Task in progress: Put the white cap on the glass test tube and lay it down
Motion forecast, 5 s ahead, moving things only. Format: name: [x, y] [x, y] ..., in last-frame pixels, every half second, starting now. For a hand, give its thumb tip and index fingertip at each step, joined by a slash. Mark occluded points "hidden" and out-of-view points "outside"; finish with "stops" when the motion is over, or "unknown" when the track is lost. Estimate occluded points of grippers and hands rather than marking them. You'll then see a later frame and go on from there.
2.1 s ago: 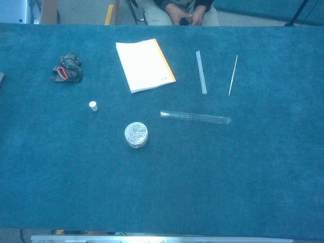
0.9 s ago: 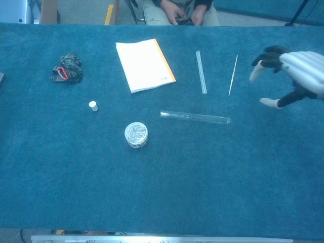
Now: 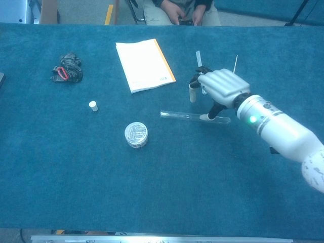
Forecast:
glass test tube: [195, 117] [196, 116] [196, 116] [198, 111] [206, 94] [220, 71] [238, 64] [248, 63] [251, 63] [254, 64] [256, 62]
left robot hand: outside outside outside outside outside [16, 90]/[28, 68] [57, 99]/[69, 84] [82, 104]/[93, 91] [87, 107]/[96, 95] [89, 109]/[97, 98] [90, 109]/[97, 100]
right robot hand: [201, 117]/[193, 101] [196, 119]/[191, 107] [194, 120]/[190, 111] [195, 116]/[191, 108] [202, 99]/[199, 91] [218, 77]/[215, 67] [236, 72]/[233, 62] [246, 70]/[243, 60] [250, 70]/[247, 60] [252, 71]/[249, 61] [254, 70]/[251, 60]

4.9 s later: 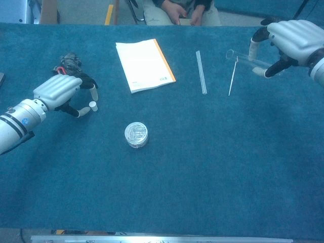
glass test tube: [255, 62] [259, 63] [262, 62] [256, 61] [221, 63] [181, 67] [158, 63] [137, 61] [121, 62] [108, 64] [102, 63]
white cap: [93, 106] [93, 106] [94, 105] [88, 97] [67, 64] [53, 27] [53, 17] [57, 15] [65, 17] [70, 20] [75, 29]
left robot hand: [89, 108]/[96, 100] [91, 109]/[97, 101] [92, 109]/[97, 101] [87, 100]/[91, 93] [65, 67]/[70, 59] [50, 31]/[55, 21] [50, 21]/[55, 11] [55, 19]/[60, 9] [62, 21]/[68, 11] [67, 24]/[72, 14] [72, 33]/[77, 22]
right robot hand: [254, 70]/[251, 60] [257, 69]/[254, 60] [259, 70]/[256, 59] [253, 69]/[250, 59] [220, 71]/[218, 62] [182, 75]/[179, 66] [158, 71]/[157, 62] [137, 69]/[136, 61] [122, 70]/[121, 61] [109, 71]/[108, 62] [101, 70]/[101, 62]

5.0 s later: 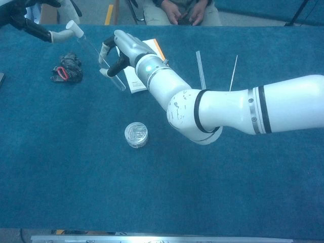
glass test tube: [102, 63] [100, 63] [102, 61] [101, 61] [101, 61] [101, 62] [100, 61] [101, 60] [112, 60] [131, 69] [139, 86]
white cap: [75, 29] [75, 29] [71, 29] [73, 31] [75, 32] [77, 32] [78, 32] [79, 32] [84, 36] [98, 58] [104, 89]
left robot hand: [72, 33]/[77, 22] [73, 33]/[78, 23] [69, 33]/[74, 22] [73, 36]/[78, 26] [74, 36]/[80, 26] [76, 36]/[82, 27] [77, 36]/[83, 27] [76, 36]/[83, 22] [65, 37]/[76, 0] [44, 37]/[54, 0] [24, 40]/[35, 1]
right robot hand: [101, 70]/[101, 62] [99, 70]/[98, 62] [101, 68]/[100, 60] [100, 69]/[99, 60] [100, 69]/[99, 61] [99, 69]/[98, 60] [97, 68]/[97, 59] [98, 66]/[97, 58] [110, 65]/[109, 56] [130, 74]/[128, 66] [137, 92]/[135, 84]

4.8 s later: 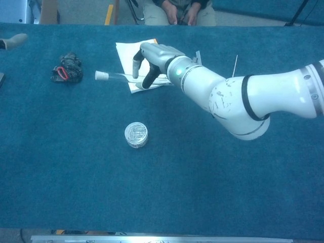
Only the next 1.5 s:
glass test tube: [138, 79] [140, 96] [140, 99] [140, 100]
white cap: [102, 76] [108, 110] [109, 114] [109, 114]
left robot hand: [26, 37]/[36, 0] [21, 44]/[32, 2] [21, 47]/[32, 4] [13, 45]/[24, 3]
right robot hand: [137, 85]/[135, 77] [137, 102]/[134, 95] [138, 101]/[129, 83] [163, 75]/[149, 46]

